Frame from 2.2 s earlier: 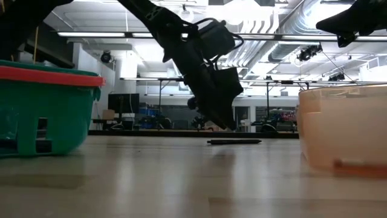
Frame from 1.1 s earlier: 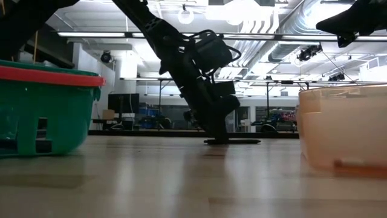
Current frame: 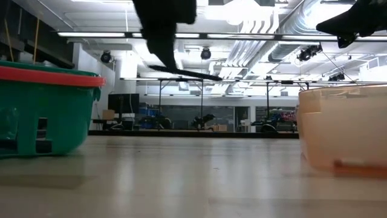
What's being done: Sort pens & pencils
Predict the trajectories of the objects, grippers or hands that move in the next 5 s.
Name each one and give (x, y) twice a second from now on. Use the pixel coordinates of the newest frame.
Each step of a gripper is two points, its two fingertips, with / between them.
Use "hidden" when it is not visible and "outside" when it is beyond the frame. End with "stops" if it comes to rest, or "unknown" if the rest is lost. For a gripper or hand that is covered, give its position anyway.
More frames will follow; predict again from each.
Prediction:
black pen: (185, 73) (161, 70) (134, 70) (97, 65) (61, 60) hidden hidden hidden hidden hidden hidden
robot's left gripper: (176, 72)/(176, 72) (149, 69)/(149, 69) (124, 72)/(124, 72) (83, 45)/(82, 44) (55, 51)/(53, 51) (36, 87)/(33, 87) (40, 91)/(31, 91) (60, 76)/(44, 78) (94, 46)/(85, 46) (119, 12)/(119, 12) (117, 34)/(117, 34)
robot's right gripper: (316, 28)/(316, 28) (316, 28)/(316, 28) (317, 29)/(317, 29) (317, 32)/(317, 32) (318, 34)/(318, 34) (318, 34)/(318, 34) (318, 34)/(318, 34) (318, 34)/(318, 34) (318, 34)/(318, 34) (318, 36)/(318, 36) (318, 37)/(318, 37)

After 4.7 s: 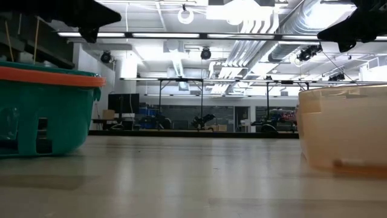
robot's left gripper: (121, 17)/(121, 16) (114, 45)/(114, 45) (108, 51)/(108, 51) (109, 54)/(108, 54) (104, 77)/(104, 77) (103, 81)/(103, 81) (104, 65)/(104, 64) (101, 54)/(101, 53) stops
robot's right gripper: (318, 37)/(318, 37) (318, 37)/(318, 37) (318, 37)/(318, 37) (311, 77)/(311, 77) stops

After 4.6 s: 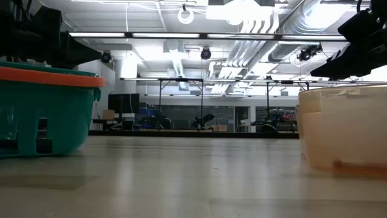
robot's right gripper: (311, 74)/(311, 74) (311, 74)/(311, 74) (311, 74)/(311, 74) (311, 73)/(311, 73) (302, 26)/(302, 26) (302, 29)/(302, 29) (307, 34)/(307, 34) (313, 56)/(313, 56) (318, 65)/(318, 65) (339, 92)/(339, 92) (342, 108)/(345, 113)

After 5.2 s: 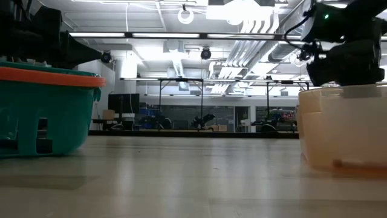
robot's right gripper: (348, 116)/(351, 123) (337, 129)/(340, 137) (318, 121)/(321, 131) (329, 144)/(331, 147) (289, 136)/(290, 136) (277, 129)/(279, 128) (273, 128)/(276, 129) (271, 101)/(273, 105) (283, 80)/(286, 88) (280, 16)/(281, 21) (291, 36)/(291, 36)

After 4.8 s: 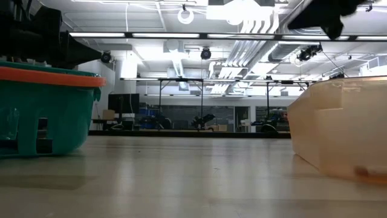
robot's right gripper: (286, 22)/(286, 23) (302, 36)/(302, 36) (317, 48)/(317, 48) (317, 53)/(317, 53) (315, 55)/(315, 55) (315, 63)/(315, 63) (313, 63)/(313, 63) (317, 63)/(317, 63) stops

